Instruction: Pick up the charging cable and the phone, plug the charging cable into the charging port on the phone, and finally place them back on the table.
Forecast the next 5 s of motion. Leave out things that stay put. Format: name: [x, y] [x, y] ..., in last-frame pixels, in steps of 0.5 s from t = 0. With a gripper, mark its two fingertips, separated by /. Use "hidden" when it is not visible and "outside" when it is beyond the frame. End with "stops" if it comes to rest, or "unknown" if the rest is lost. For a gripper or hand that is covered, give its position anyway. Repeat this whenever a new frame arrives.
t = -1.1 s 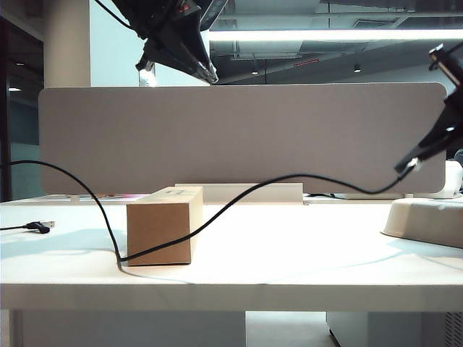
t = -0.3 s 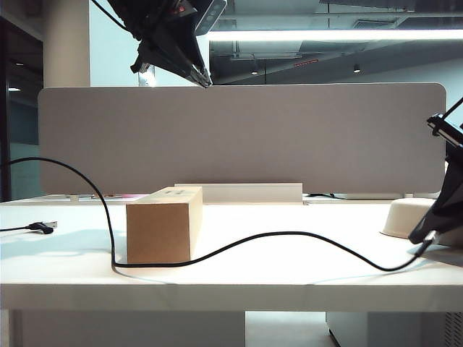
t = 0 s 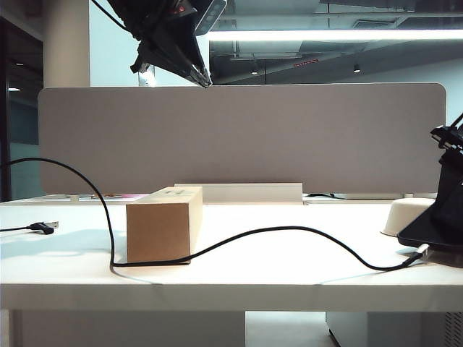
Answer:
robot's left gripper: [206, 82]/[206, 82] [190, 50]/[190, 49] [160, 47]/[161, 46] [136, 84]/[137, 83] [123, 30]/[123, 29] [109, 13]/[110, 12] [103, 18]/[104, 17] [121, 8]/[121, 8] [124, 7]/[124, 6] stops
robot's right gripper: [440, 224]/outside [462, 191]/outside outside outside outside outside outside outside outside outside outside

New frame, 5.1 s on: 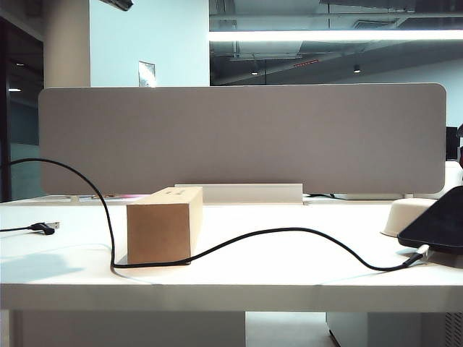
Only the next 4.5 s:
robot's left gripper: [126, 4]/[126, 3] outside [146, 10]/[146, 10] [120, 28]/[120, 28] [13, 31]/[13, 31] outside outside outside stops

